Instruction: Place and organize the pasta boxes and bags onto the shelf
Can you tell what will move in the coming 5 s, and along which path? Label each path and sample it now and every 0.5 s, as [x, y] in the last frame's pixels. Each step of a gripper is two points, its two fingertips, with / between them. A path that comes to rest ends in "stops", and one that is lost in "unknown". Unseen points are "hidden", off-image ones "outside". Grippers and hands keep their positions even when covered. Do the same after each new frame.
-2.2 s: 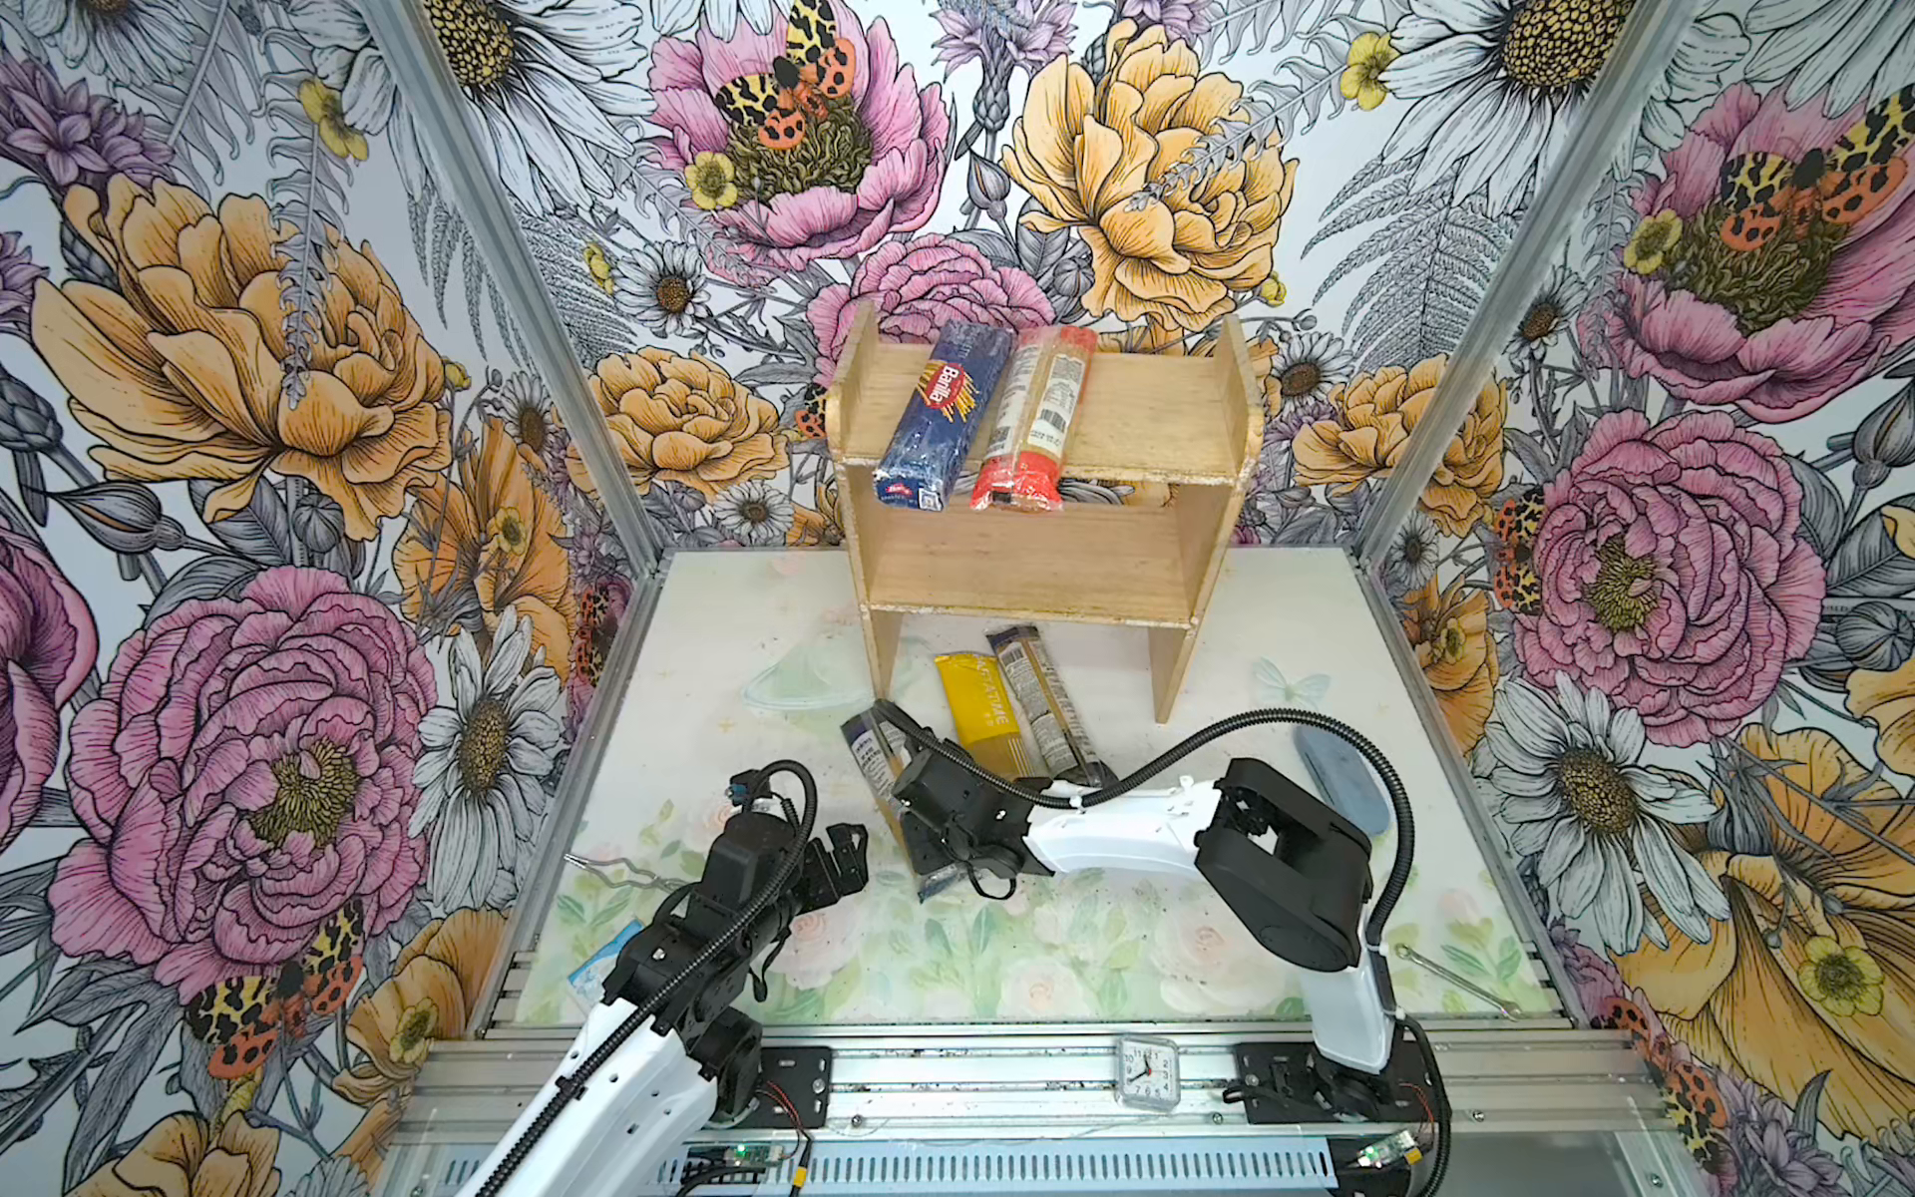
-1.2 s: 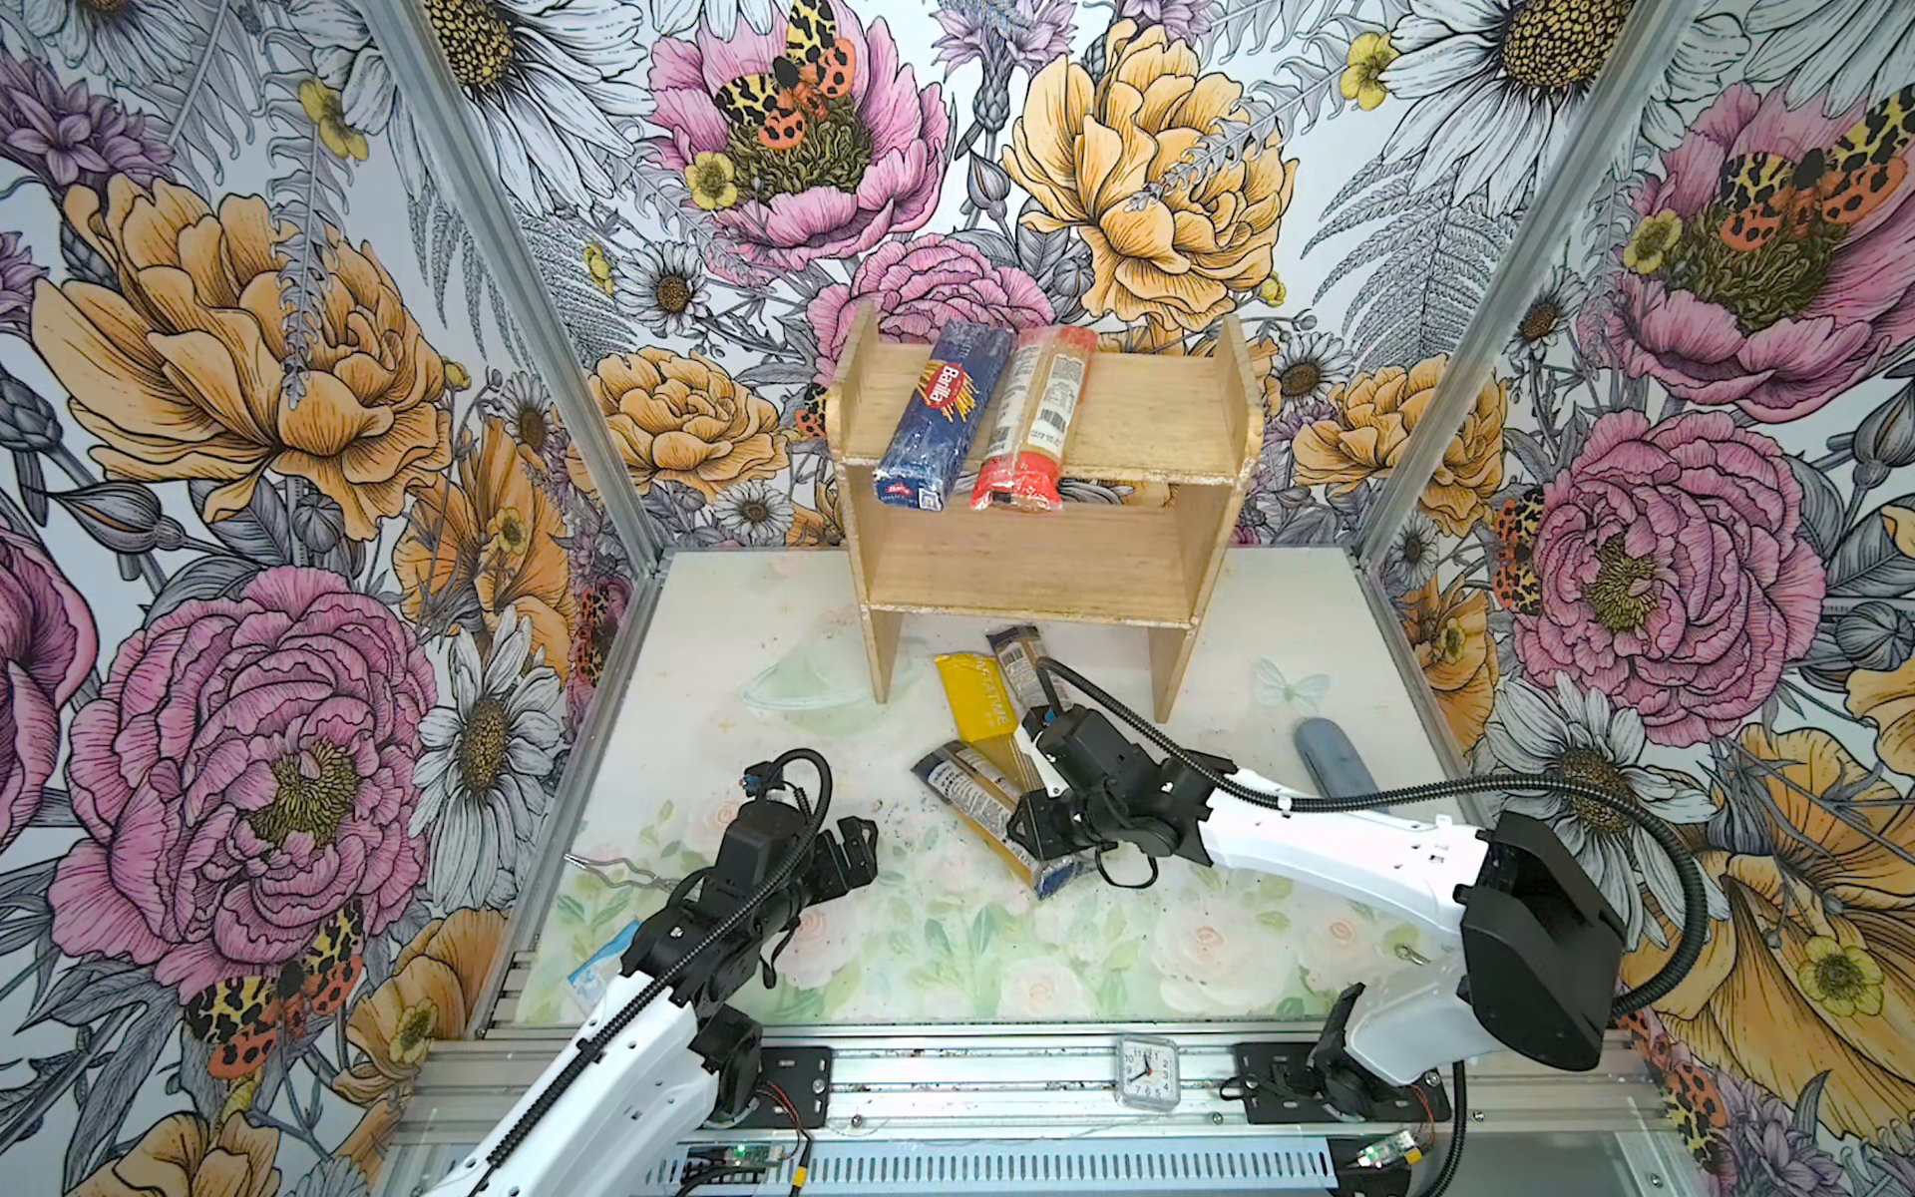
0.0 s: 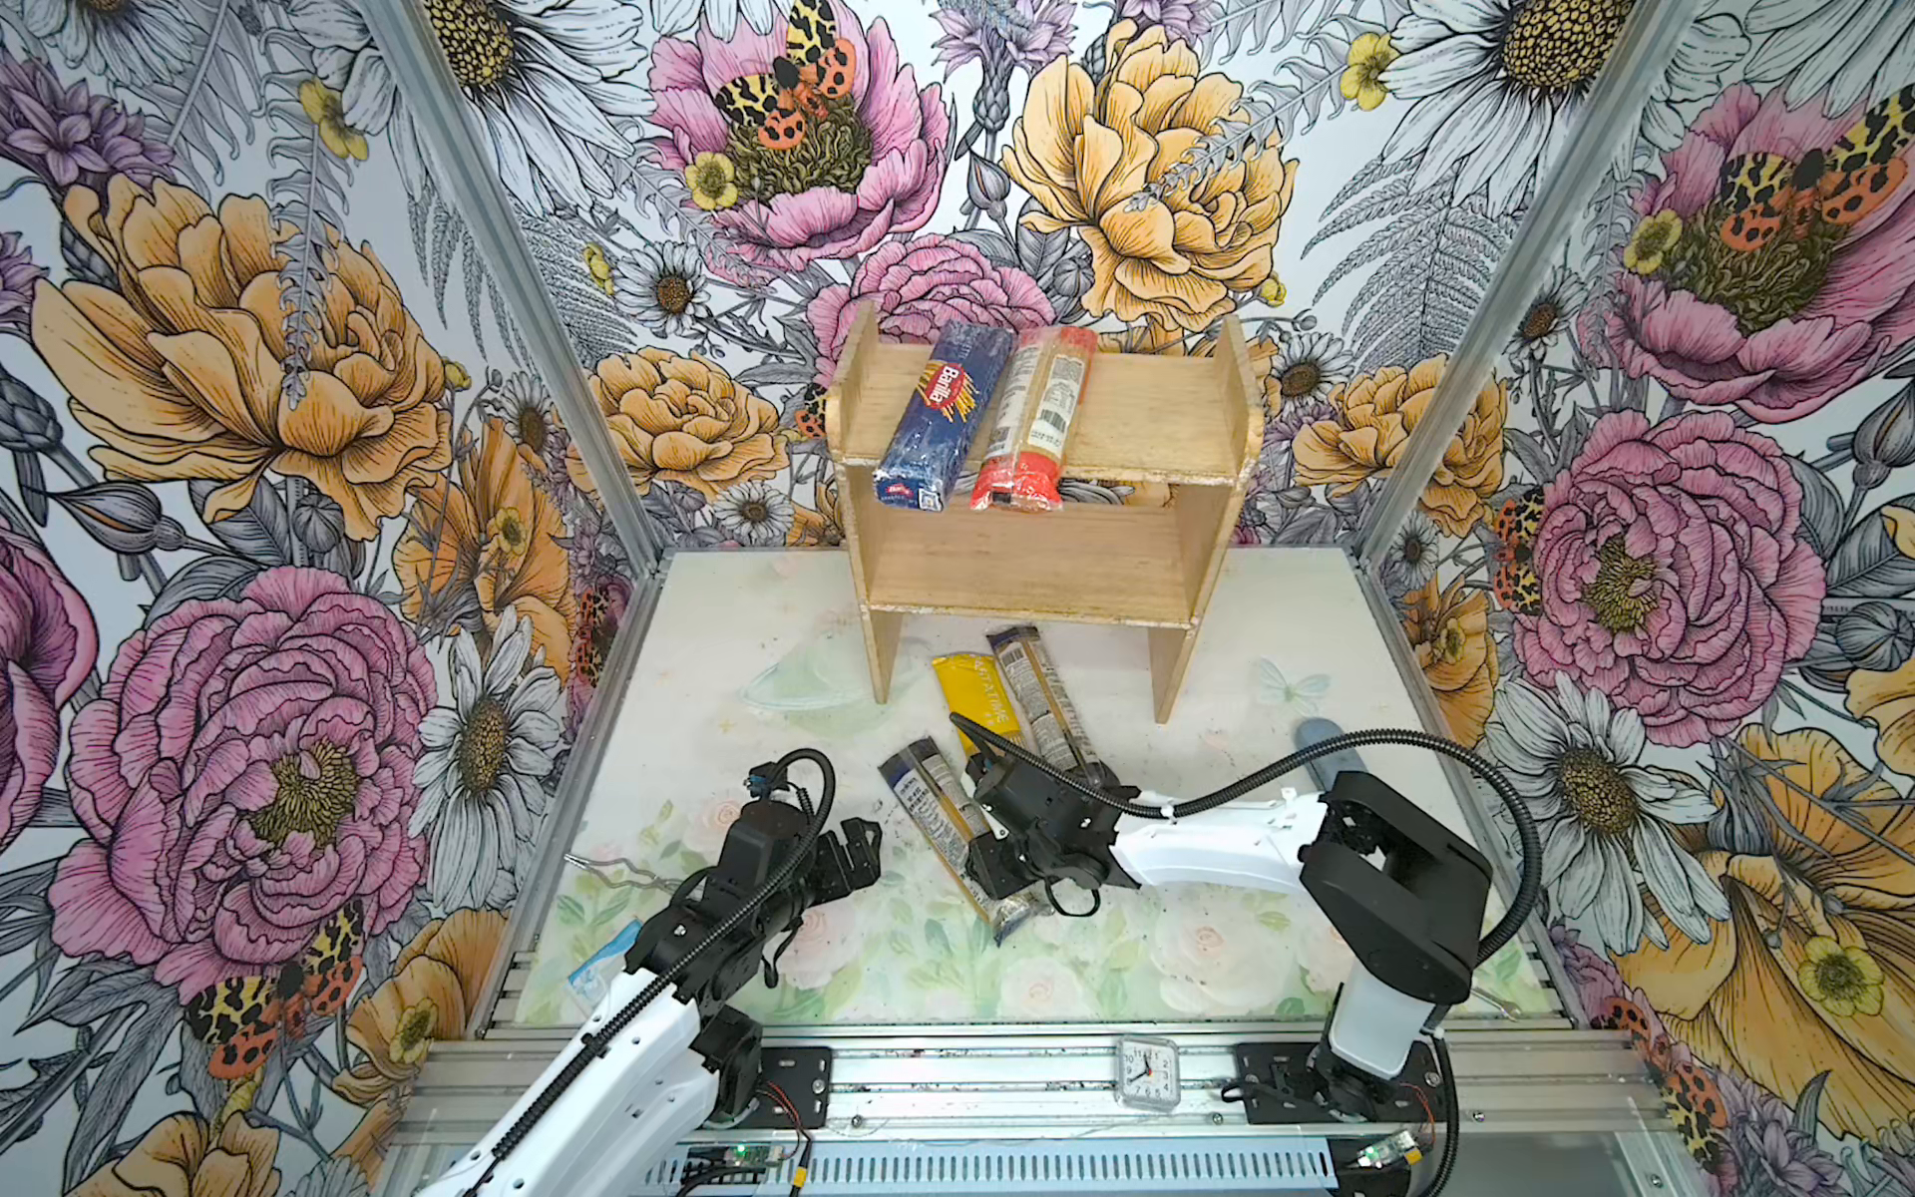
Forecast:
clear spaghetti bag with blue ends: [961, 835] [963, 844] [963, 844] [961, 841] [963, 844] [1020, 820] [1032, 754] [1143, 646] [1221, 398] [1249, 306] [1195, 308]
robot's right gripper: [969, 872]/[996, 860] [981, 914]/[1029, 886] [980, 929]/[1027, 892] [979, 917]/[1013, 892] [993, 918]/[1024, 898] [1044, 883]/[1074, 870] [1065, 831]/[1093, 821] [1178, 747]/[1200, 736] [1200, 518]/[1242, 515] [1174, 371]/[1223, 378] [1144, 393]/[1185, 401]

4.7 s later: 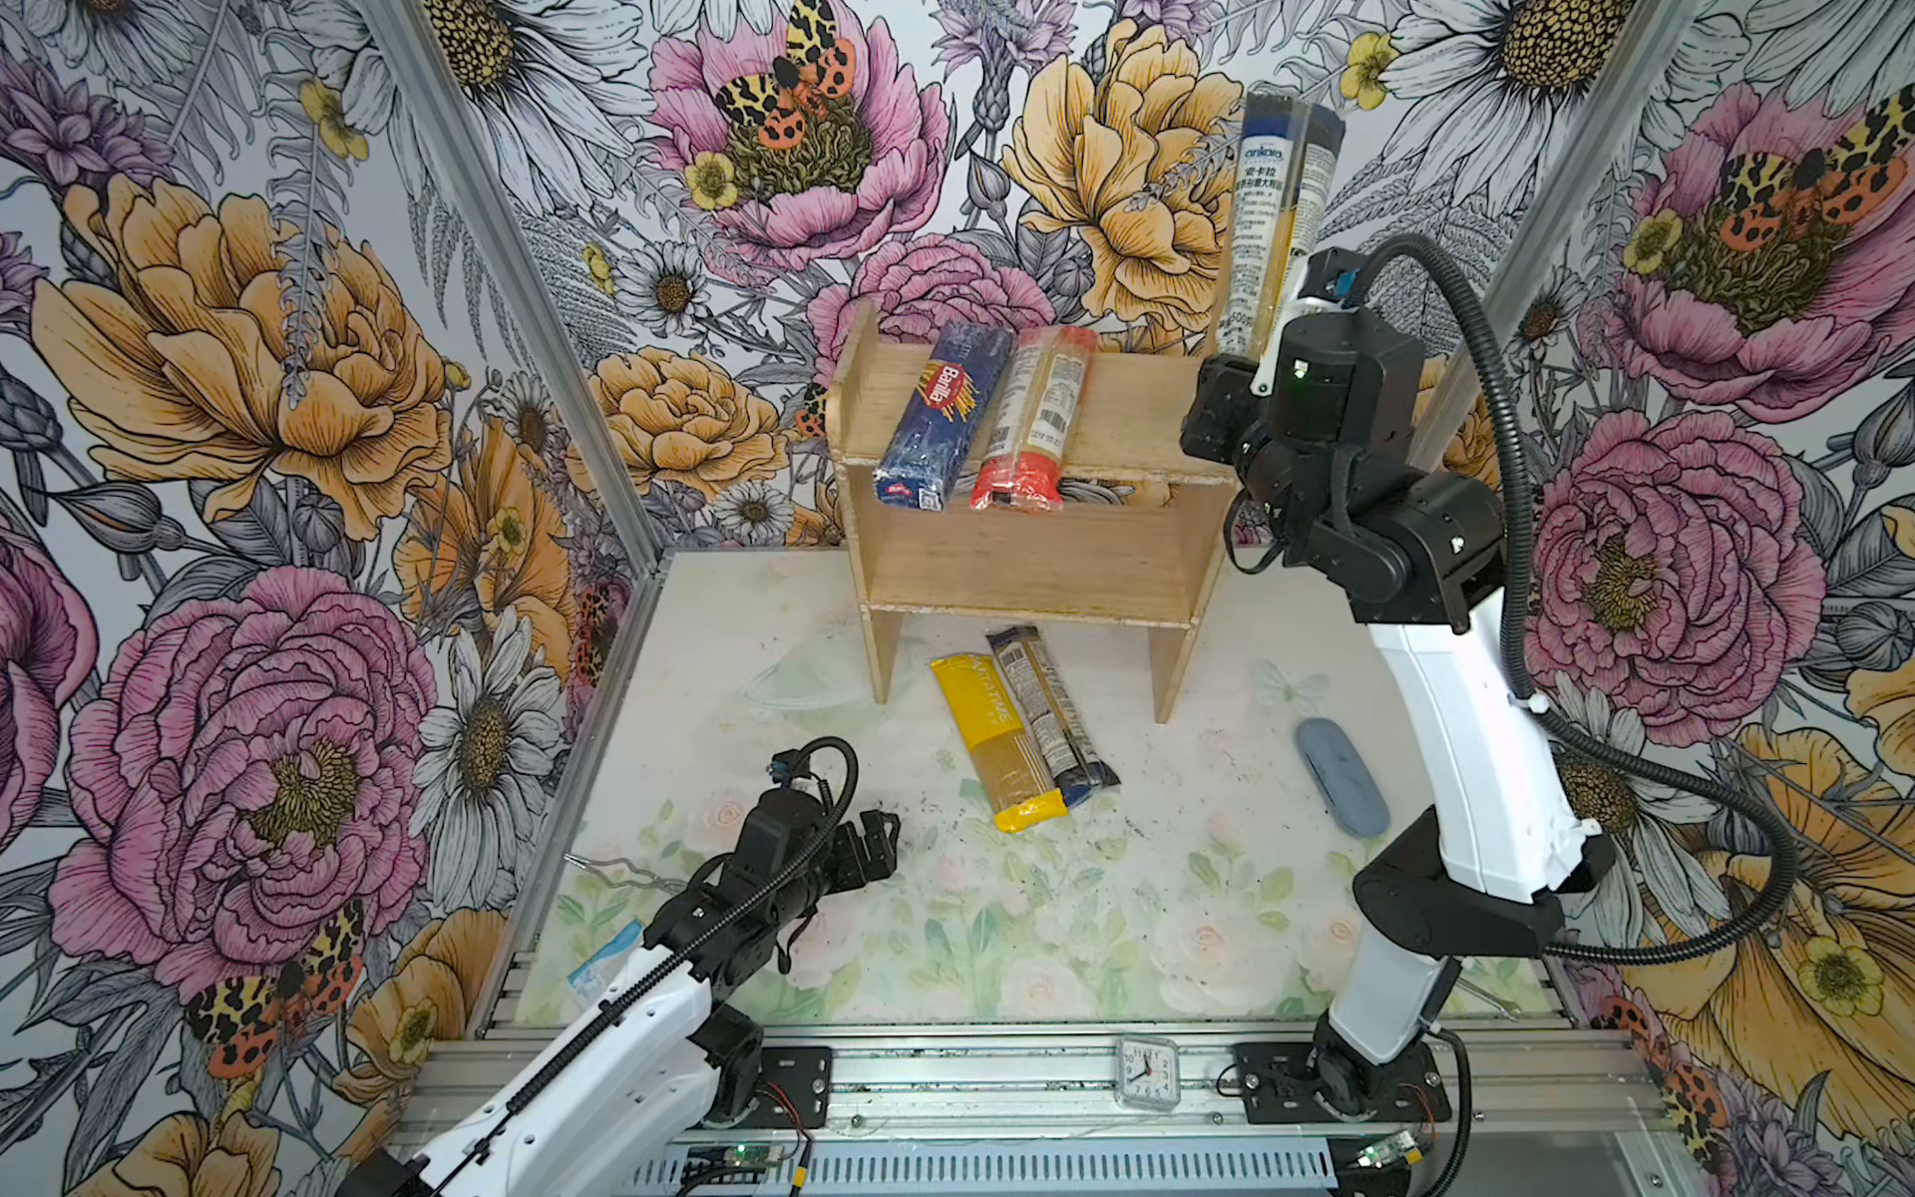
clear spaghetti bag with blue ends: [1263, 263] [1153, 338] [1157, 362] [1158, 365] [1151, 380] [1140, 406] stops
robot's left gripper: [827, 838]/[897, 822] [827, 837]/[896, 822] [828, 838]/[897, 823] [828, 838]/[898, 824] [829, 838]/[899, 824] [827, 839]/[898, 826] [827, 836]/[898, 822] [848, 830]/[921, 820] [884, 832]/[956, 826] [902, 815]/[973, 808] [913, 814]/[982, 808]
robot's right gripper: [1205, 364]/[1250, 376] [1121, 423]/[1161, 429] [1127, 441]/[1166, 449] [1128, 441]/[1168, 449] [1122, 432]/[1179, 444] [1128, 406]/[1190, 421] [1155, 447]/[1227, 457] [1139, 641]/[1201, 634] [1104, 790]/[1158, 777] [1085, 800]/[1140, 790] [1067, 786]/[1120, 777]

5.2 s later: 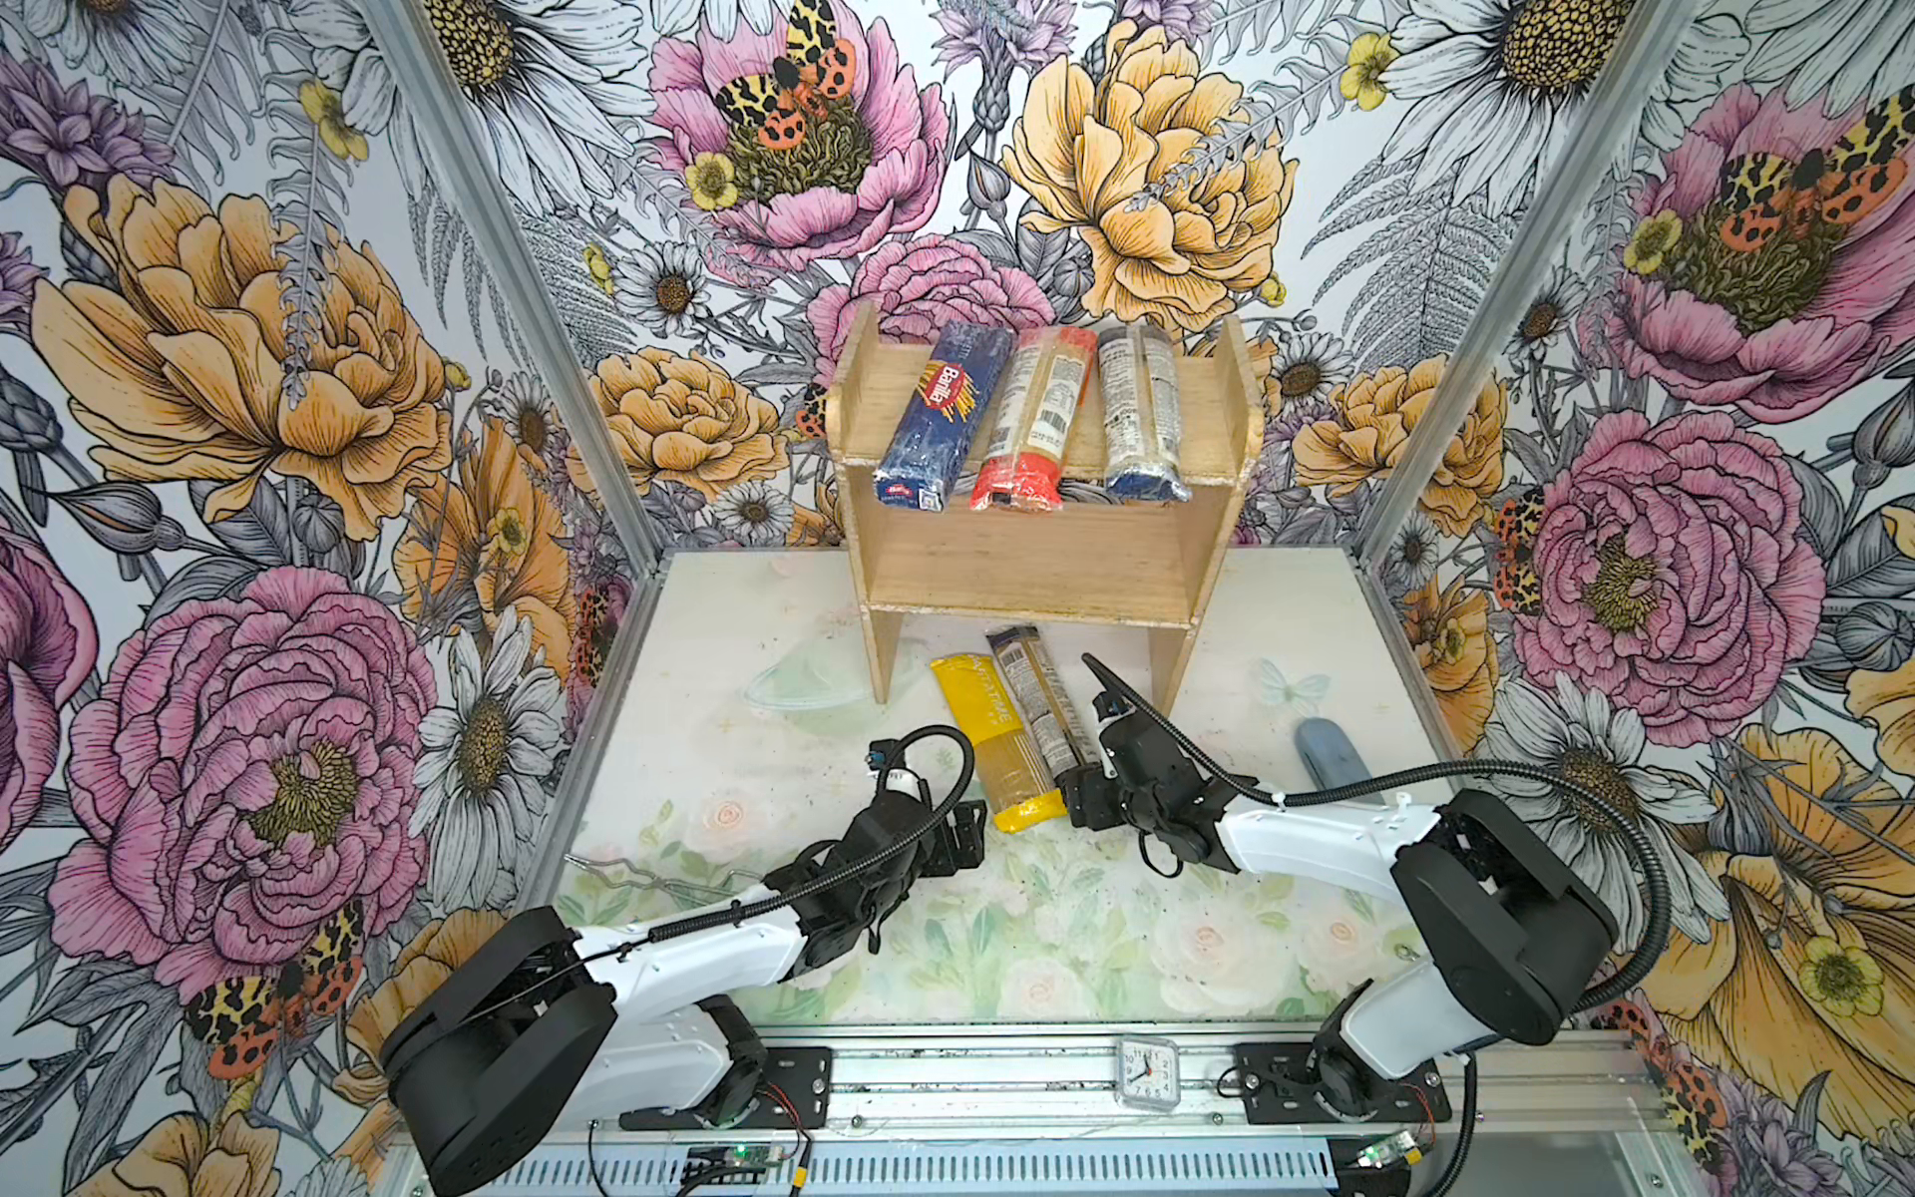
dark narrow spaghetti bag: [1050, 712] [1047, 712] [1041, 712] [1041, 720] [1041, 729] [1047, 737] [1054, 745] [1057, 751] [1030, 738] [1002, 712] [993, 662]
robot's left gripper: [916, 813]/[984, 808] [909, 816]/[977, 811] [888, 818]/[956, 811] [883, 821]/[951, 814] stops
robot's right gripper: [1063, 784]/[1116, 774] [1054, 769]/[1105, 758] [1045, 776]/[1095, 763] [1035, 804]/[1084, 790] [1033, 798]/[1082, 785] [1047, 792]/[1075, 786] [1061, 800]/[1083, 796] [1075, 811]/[1097, 807] [1080, 793]/[1100, 790] [1032, 788]/[1050, 781] [1034, 729]/[1053, 723]

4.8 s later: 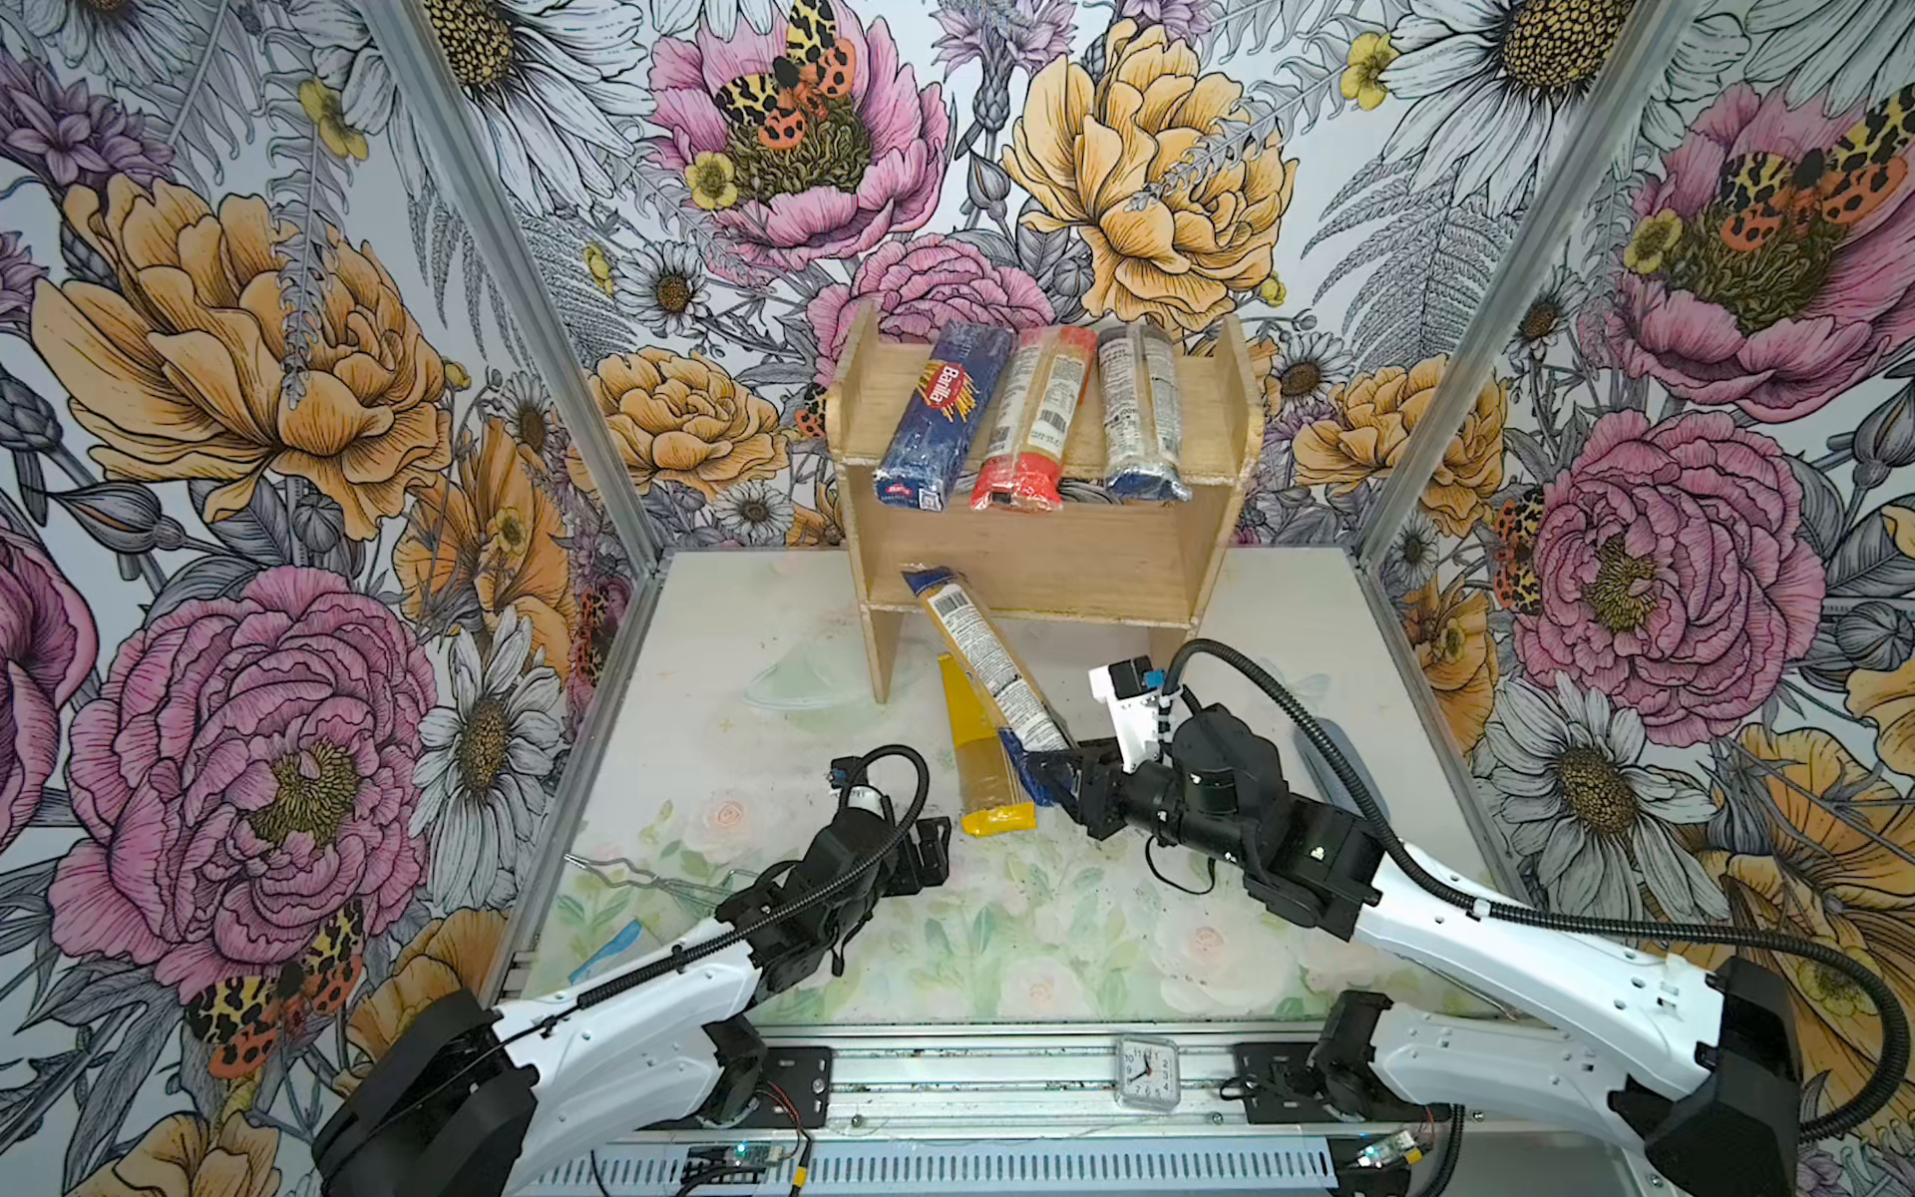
dark narrow spaghetti bag: [994, 682] [991, 631] [954, 601] [966, 586] [962, 581] [956, 575] [946, 572] stops
robot's right gripper: [1031, 757]/[1049, 750] [1017, 697]/[1039, 695] [959, 660]/[983, 658] [959, 623]/[984, 626] [948, 620]/[973, 625] [945, 619]/[969, 623] [932, 604]/[956, 609] stops

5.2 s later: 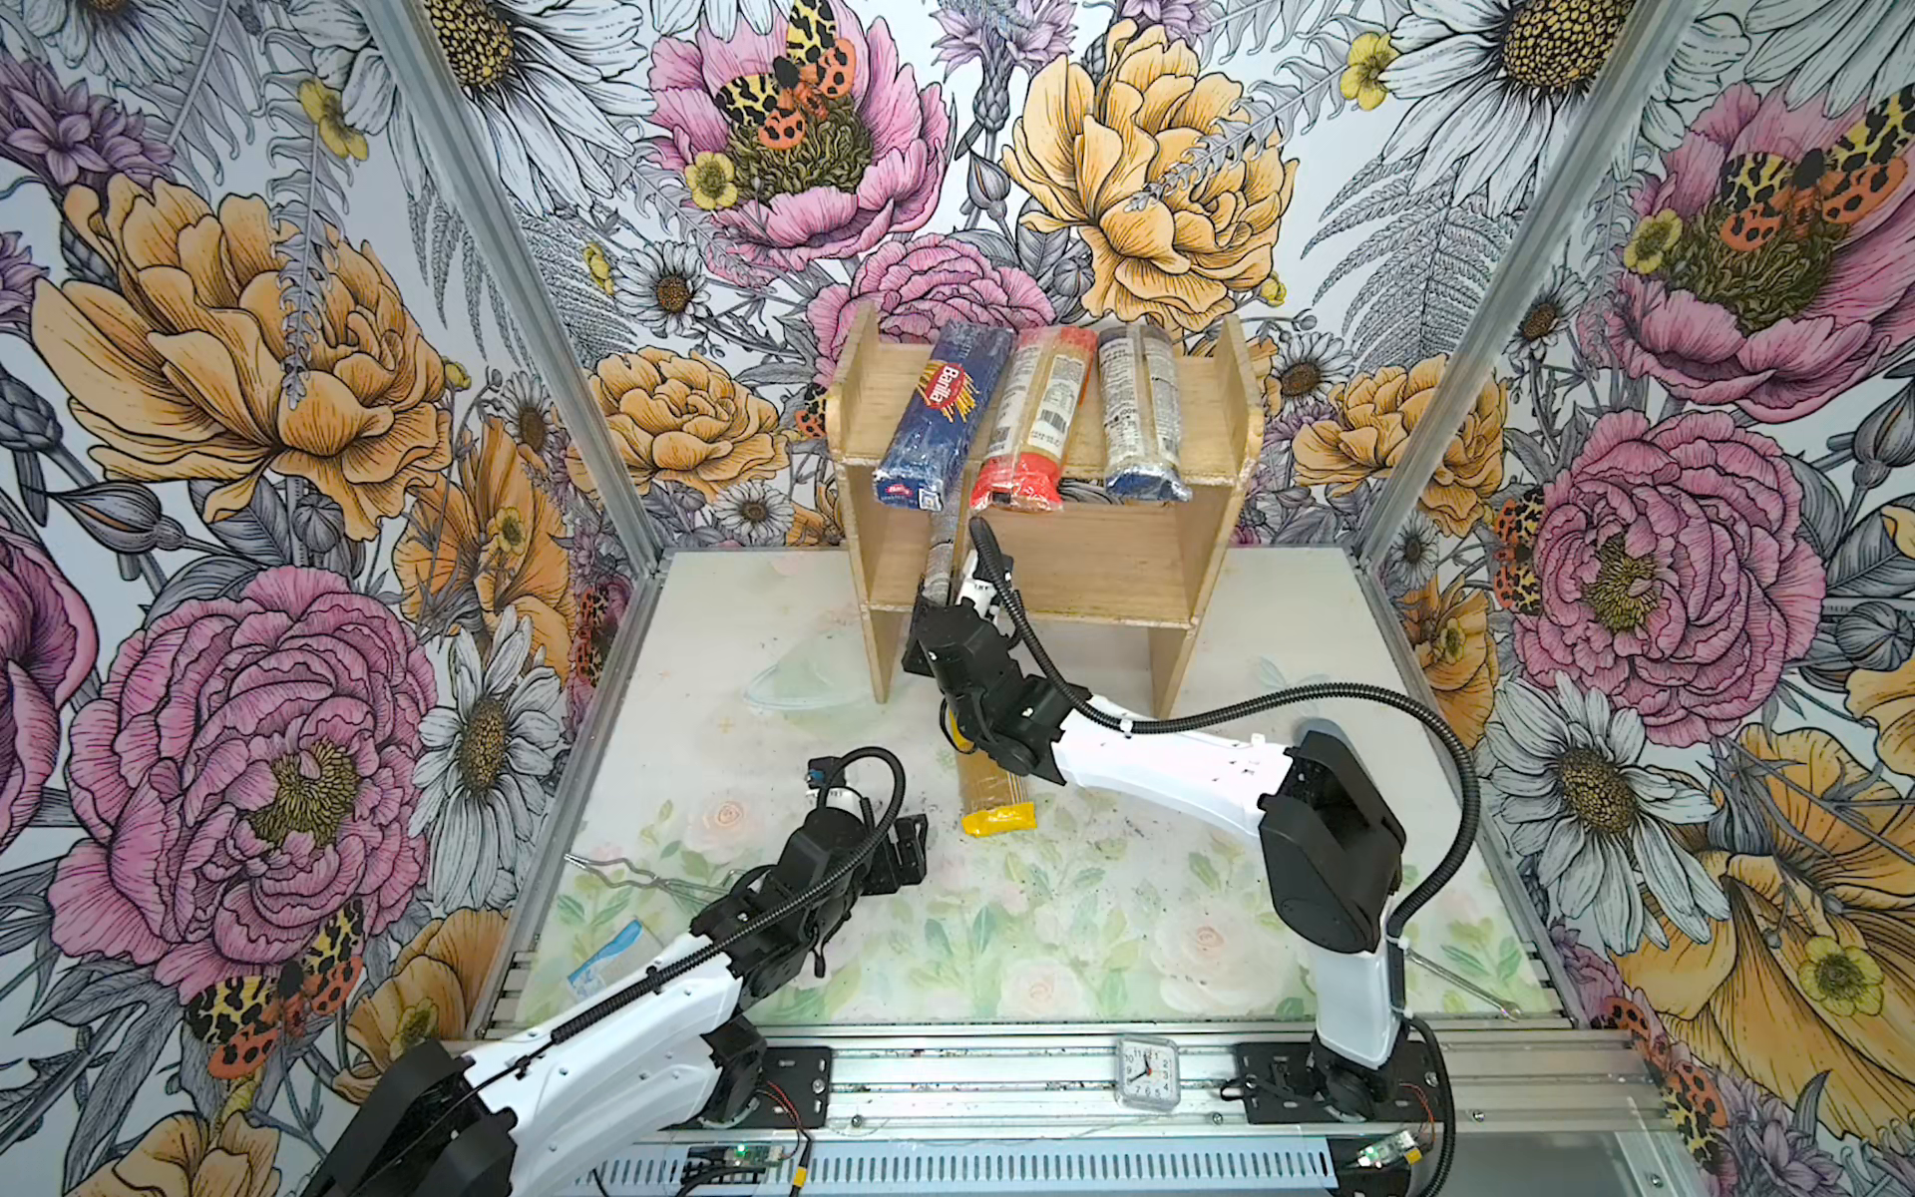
robot's left gripper: [853, 829]/[924, 822] [851, 828]/[922, 820] [850, 829]/[921, 821] [849, 828]/[920, 819] [849, 827]/[920, 819] [849, 827]/[919, 819] [848, 827]/[919, 818] [847, 831]/[917, 823] [856, 837]/[927, 832] [900, 826]/[975, 824] [971, 801]/[1047, 795]
robot's right gripper: [927, 600]/[949, 606] [923, 598]/[949, 606] [924, 592]/[951, 600] [924, 591]/[951, 599] [922, 590]/[950, 598] [916, 586]/[950, 596] [912, 588]/[954, 599] [928, 599]/[975, 607] [995, 655]/[1044, 653] [1116, 737]/[1161, 740] [1160, 755]/[1203, 767]

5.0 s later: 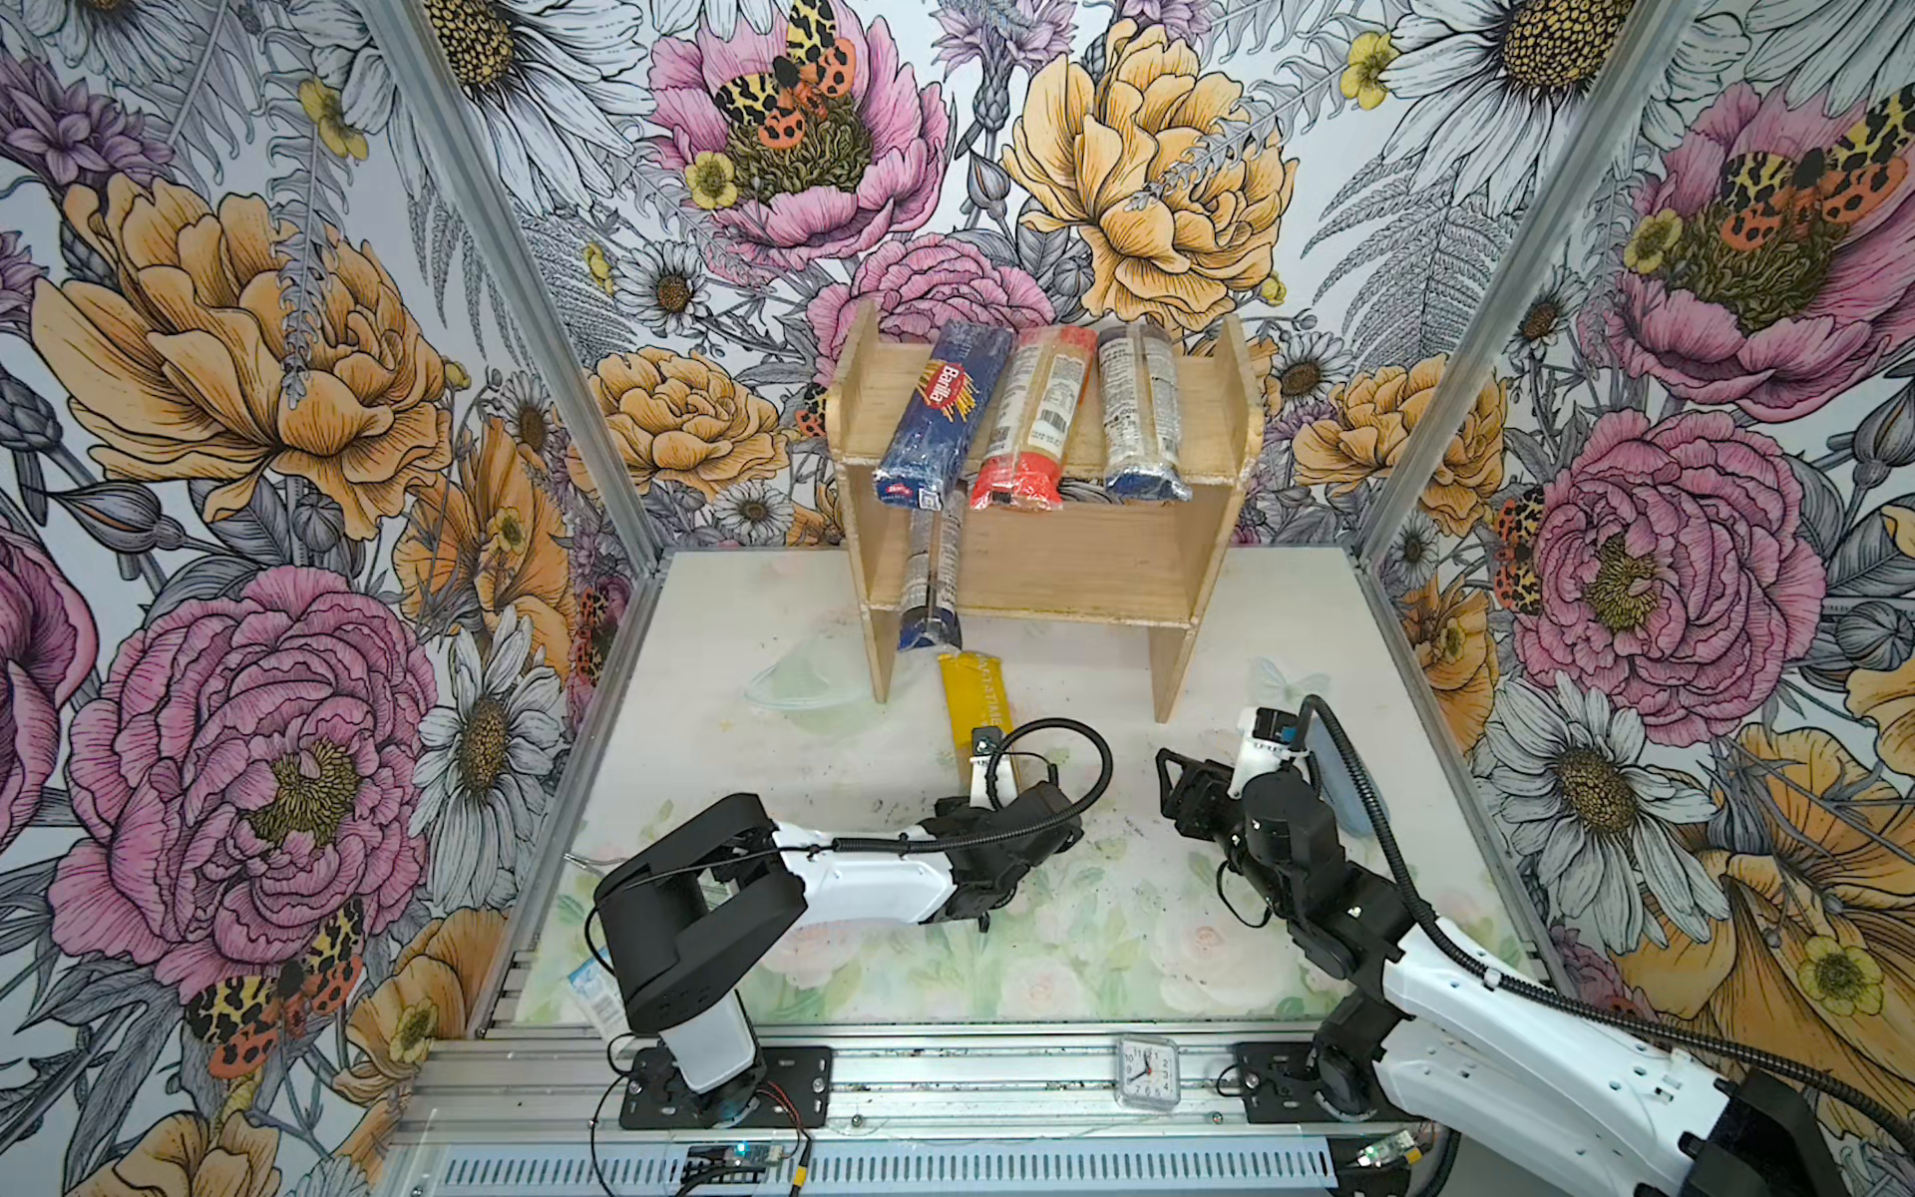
yellow spaghetti bag: [985, 742] [985, 742] [982, 742] [978, 742] [976, 743] [976, 748] [976, 761] [990, 777] [1007, 791] stops
robot's left gripper: [971, 801]/[1047, 795] [962, 818]/[1036, 808] [952, 822]/[1026, 812] [938, 822]/[1011, 812] [934, 820]/[1005, 809] [951, 818]/[995, 812] [947, 829]/[986, 826] [952, 838]/[988, 839] [979, 836]/[1016, 843] stops

